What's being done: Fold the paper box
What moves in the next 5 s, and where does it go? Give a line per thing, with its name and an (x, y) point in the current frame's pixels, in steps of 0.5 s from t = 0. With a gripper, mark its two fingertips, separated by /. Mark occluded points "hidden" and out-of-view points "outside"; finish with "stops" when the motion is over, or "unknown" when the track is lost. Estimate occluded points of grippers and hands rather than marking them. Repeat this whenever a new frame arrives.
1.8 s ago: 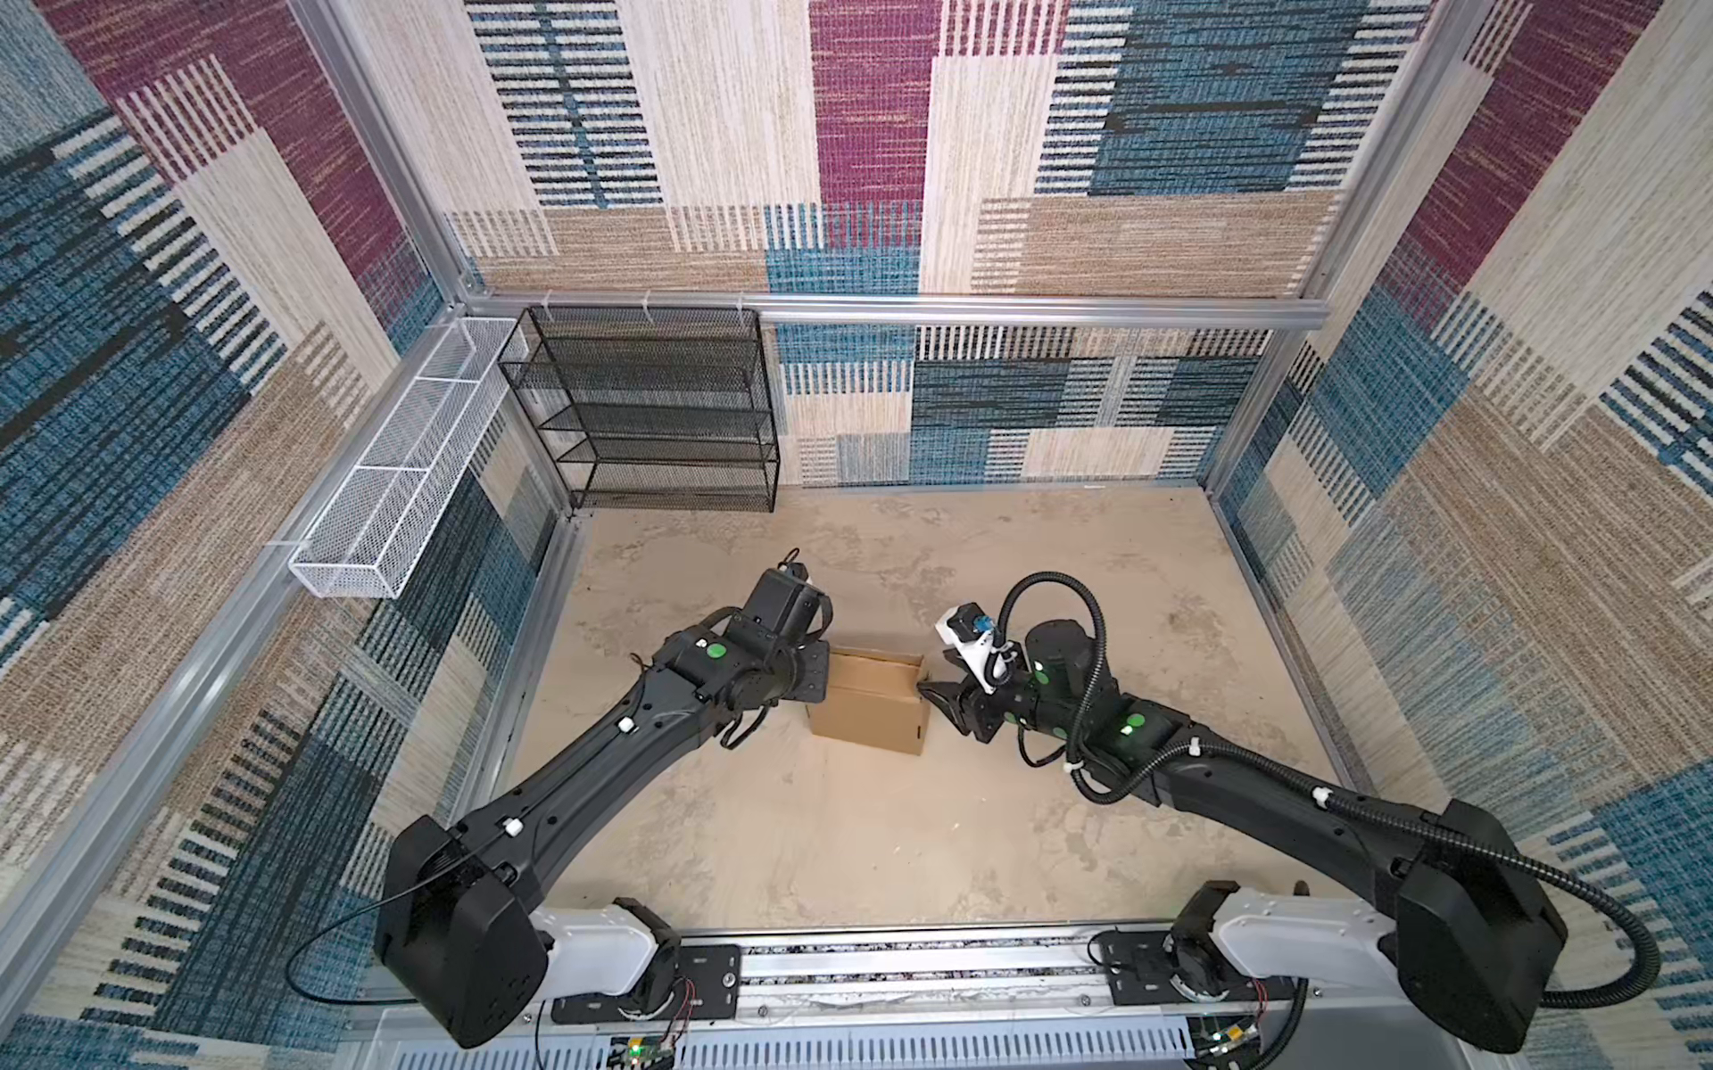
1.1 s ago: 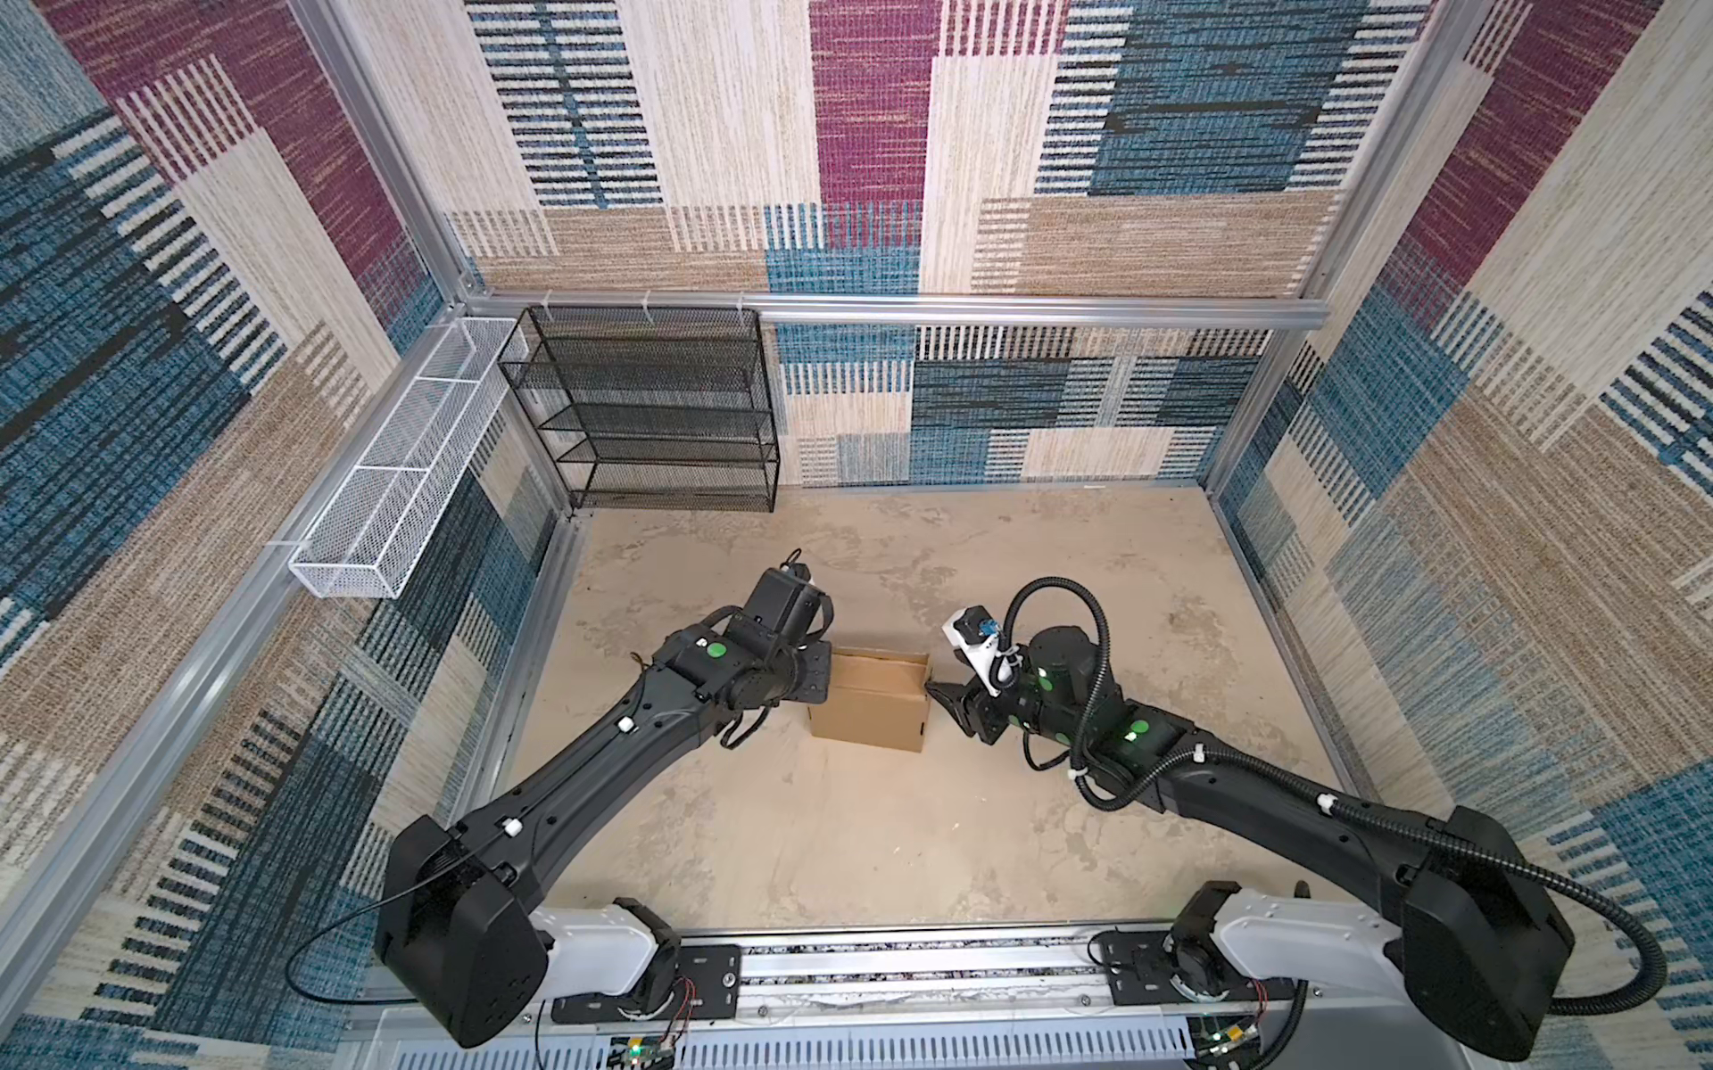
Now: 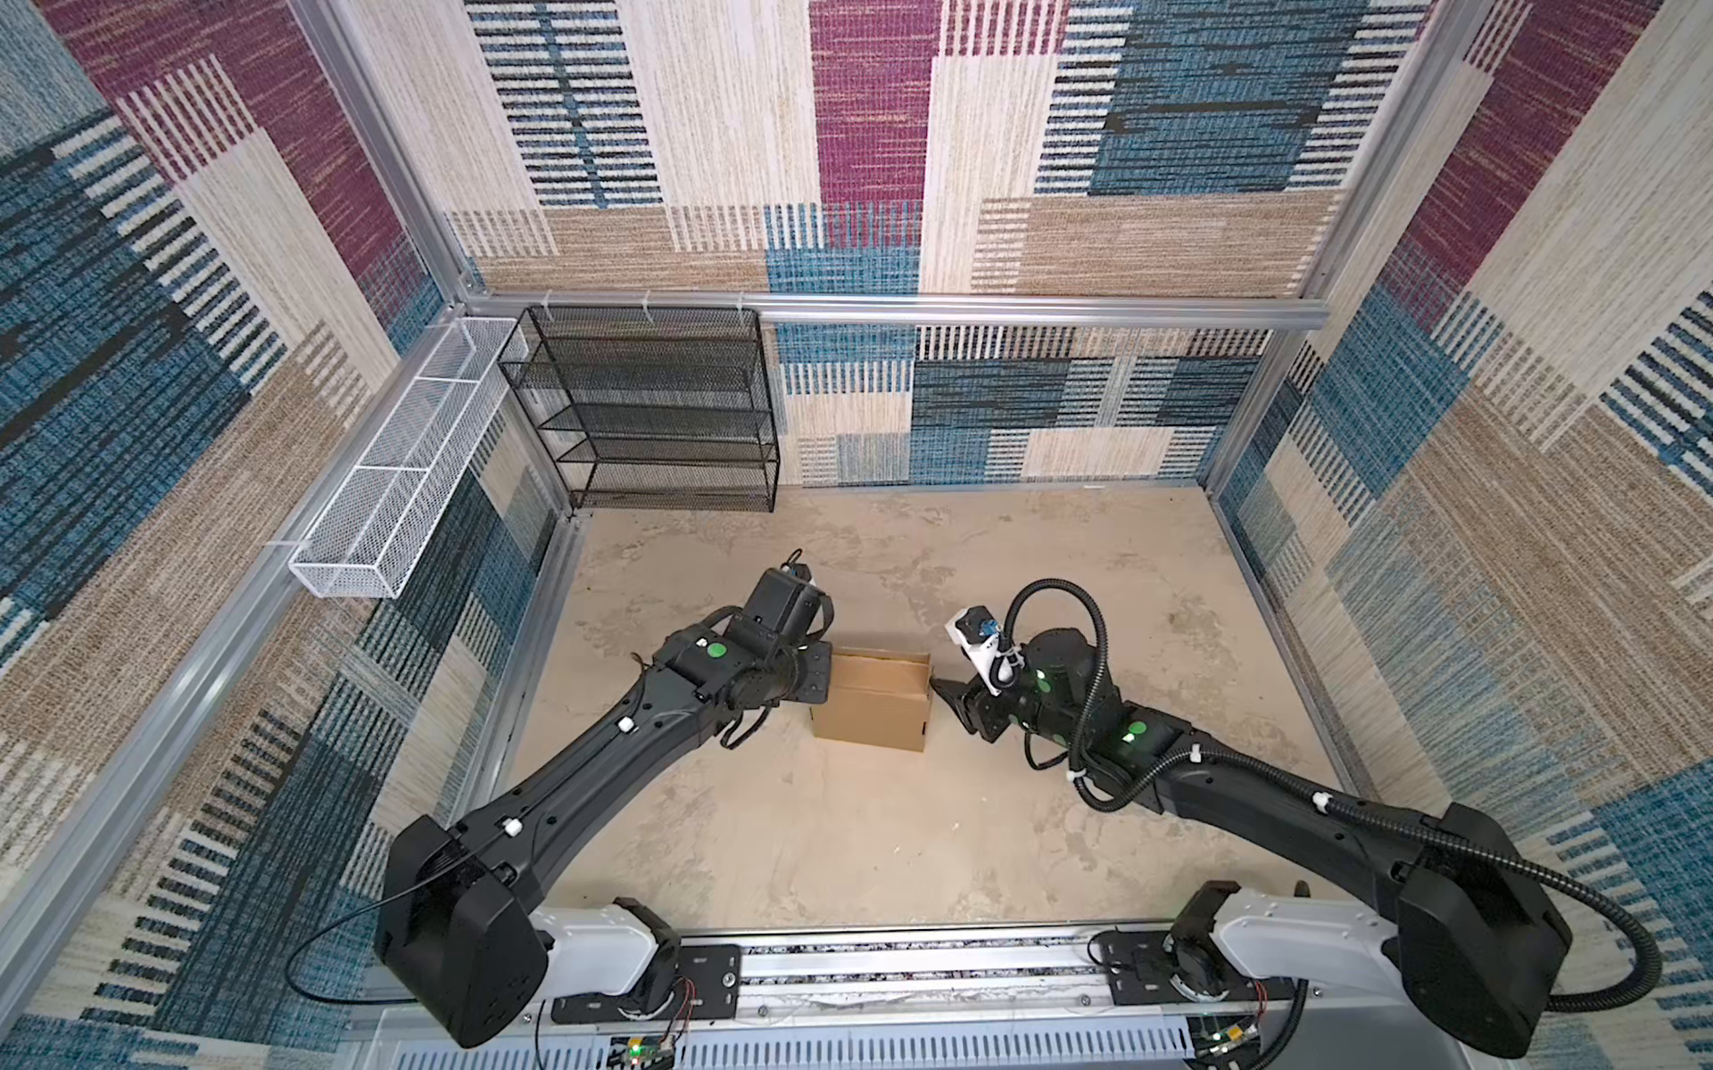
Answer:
robot's left gripper: (809, 667)/(811, 667) (807, 668)/(809, 668) (809, 664)/(811, 664) (810, 661)/(812, 661) (809, 664)/(812, 664) (808, 666)/(810, 666) (806, 669)/(809, 669) (804, 671)/(807, 671) (796, 676)/(809, 677) (780, 673)/(805, 673) (728, 660)/(770, 654)
robot's right gripper: (931, 684)/(961, 653) (931, 680)/(961, 650) (937, 668)/(970, 633) (903, 708)/(929, 648) (895, 689)/(920, 631) (885, 695)/(906, 636) (880, 701)/(899, 644) (878, 696)/(895, 646) stops

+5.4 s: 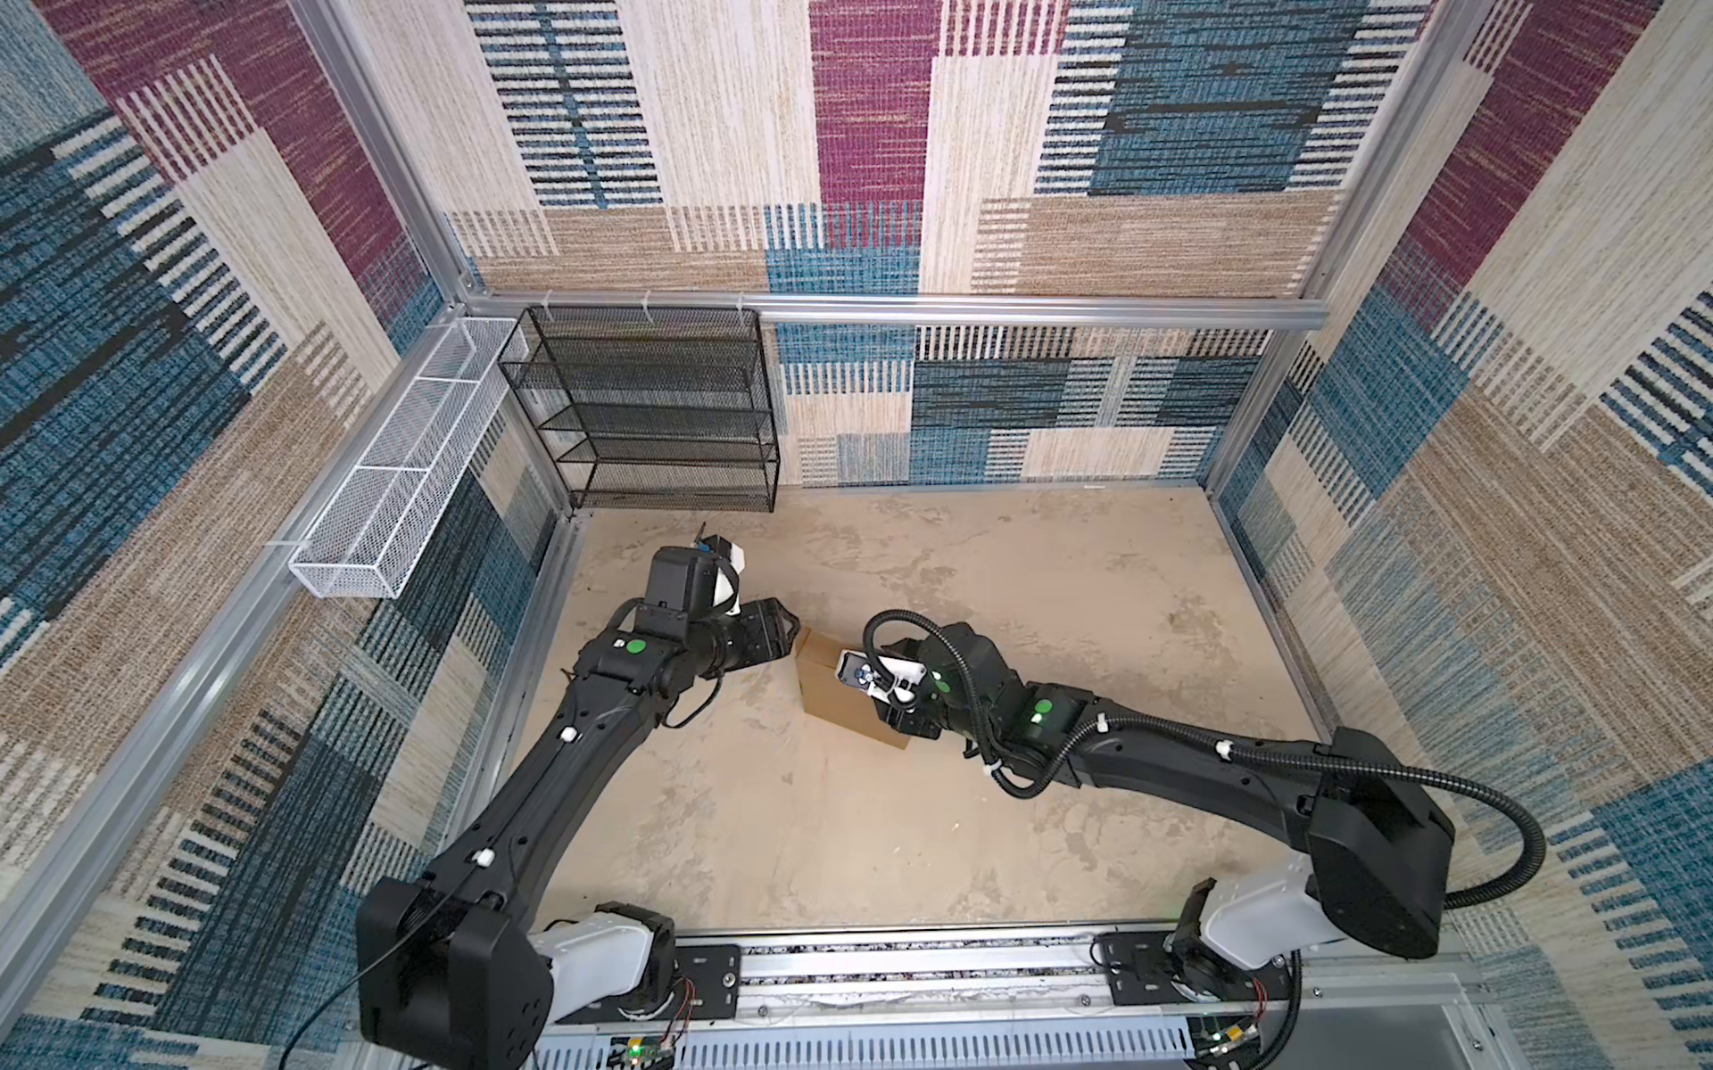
robot's left gripper: (759, 635)/(799, 624) (782, 628)/(828, 610) (793, 647)/(826, 632) stops
robot's right gripper: (872, 689)/(885, 649) (872, 689)/(884, 651) (871, 690)/(882, 654) (870, 697)/(887, 645) (860, 690)/(884, 632) (874, 642)/(907, 623) (912, 671)/(938, 675) (915, 664)/(937, 677) (905, 666)/(925, 678) stops

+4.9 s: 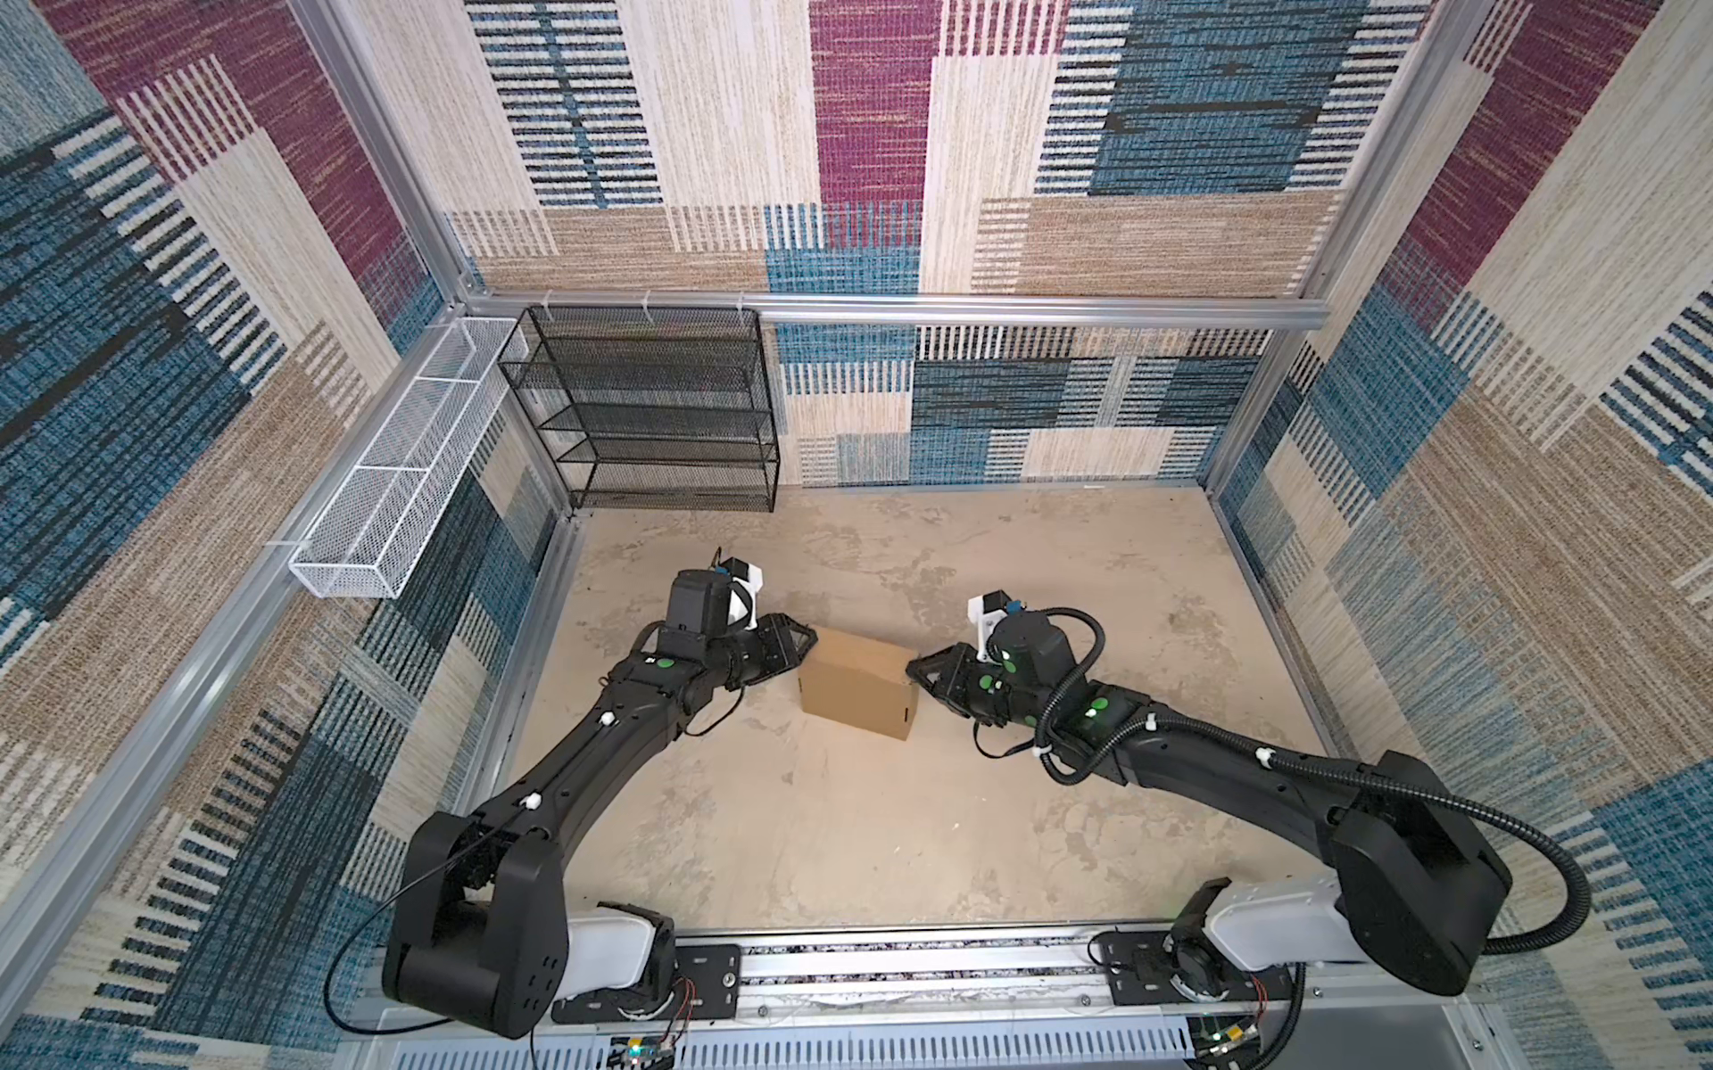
robot's left gripper: (796, 647)/(816, 638) (791, 652)/(812, 643) (781, 653)/(803, 645) (772, 664)/(792, 655) (769, 665)/(780, 660) (770, 667)/(777, 664) (770, 686)/(776, 683) (770, 699)/(777, 695) (766, 724)/(773, 720) (752, 724)/(778, 710) (723, 710)/(778, 684)
robot's right gripper: (908, 669)/(916, 675) (904, 664)/(910, 667) (901, 662)/(907, 665) (895, 661)/(902, 664) (894, 661)/(900, 664) (894, 662)/(900, 665) (896, 675)/(904, 678) (892, 687)/(901, 689) (901, 713)/(912, 716) (898, 703)/(919, 709) (903, 670)/(953, 685)

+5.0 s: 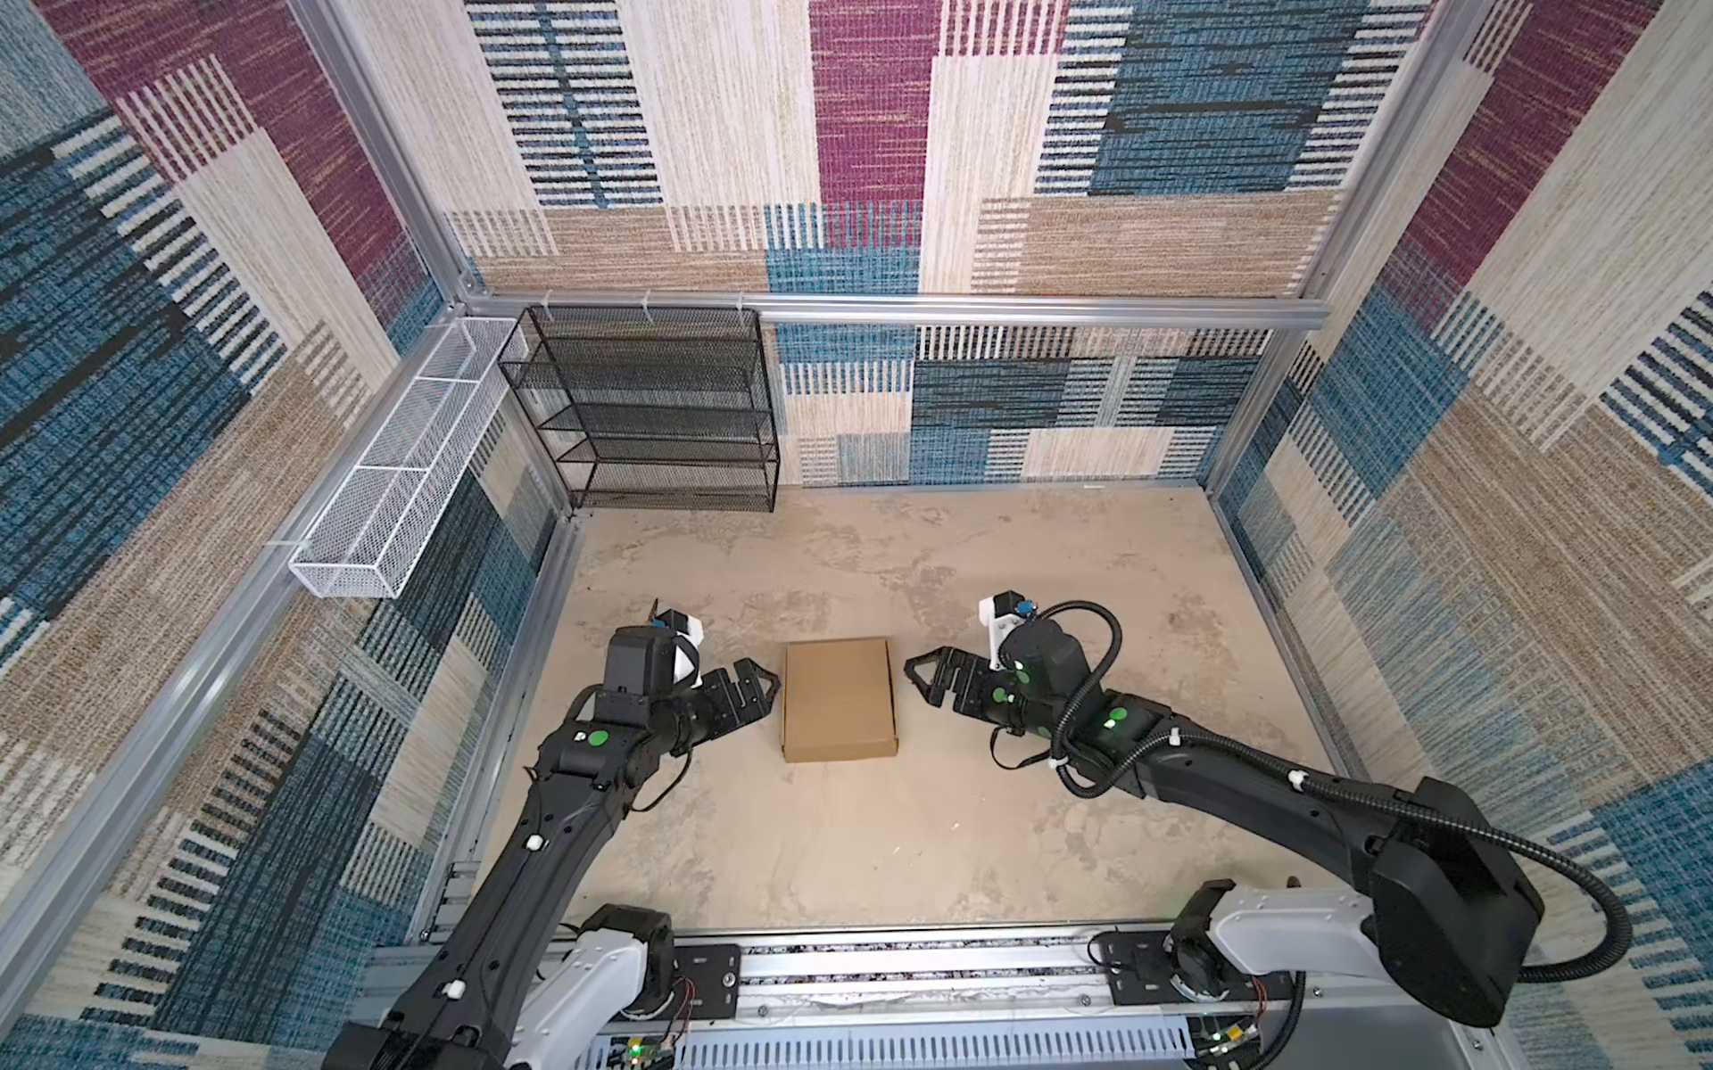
robot's left gripper: (720, 708)/(776, 681) (638, 679)/(708, 654) (586, 701)/(655, 666) (593, 692)/(663, 666) (612, 669)/(680, 651) (628, 643)/(694, 631) stops
robot's right gripper: (907, 666)/(957, 682) (975, 631)/(1029, 647) (1009, 612)/(1067, 630) (1017, 617)/(1080, 630) (1050, 604)/(1117, 621) (1101, 609)/(1173, 630) (1120, 633)/(1194, 653) (1120, 621)/(1195, 635) (1121, 616)/(1193, 626) (1105, 620)/(1175, 622) (1105, 620)/(1175, 622)

